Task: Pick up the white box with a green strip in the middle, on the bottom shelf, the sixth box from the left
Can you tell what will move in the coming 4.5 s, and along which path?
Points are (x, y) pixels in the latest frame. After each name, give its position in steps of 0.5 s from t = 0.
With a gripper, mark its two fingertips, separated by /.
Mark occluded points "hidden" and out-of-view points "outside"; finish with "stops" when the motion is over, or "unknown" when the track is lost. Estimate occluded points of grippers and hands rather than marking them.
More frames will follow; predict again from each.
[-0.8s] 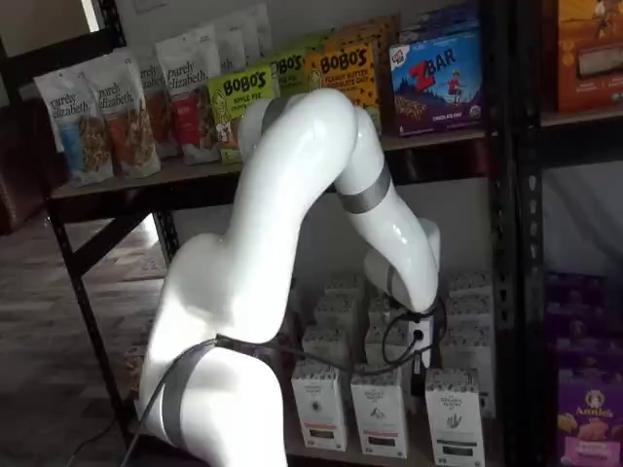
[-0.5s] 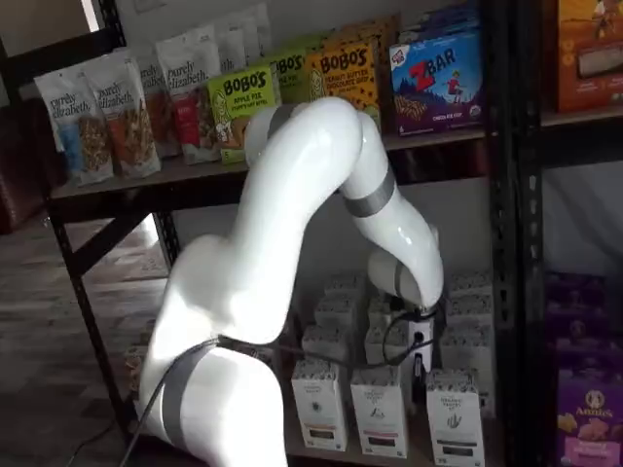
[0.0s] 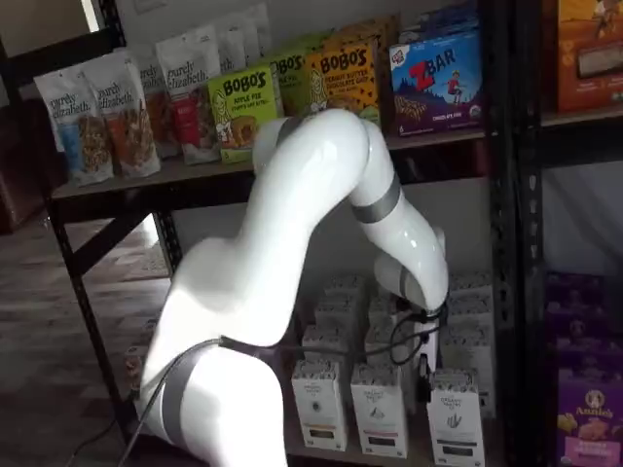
white box with green strip: (455, 419) (455, 419) (455, 419) (455, 419) (455, 419) (454, 420) (453, 420) (453, 420) (435, 424) (415, 416)
gripper: (424, 397)/(426, 365) (432, 395)/(433, 364) (438, 401)/(439, 371) (439, 408)/(440, 380) (439, 406)/(441, 382) (440, 404)/(441, 385) (441, 405)/(441, 387) (438, 405)/(439, 387) (421, 412)/(422, 393) (401, 399)/(403, 380)

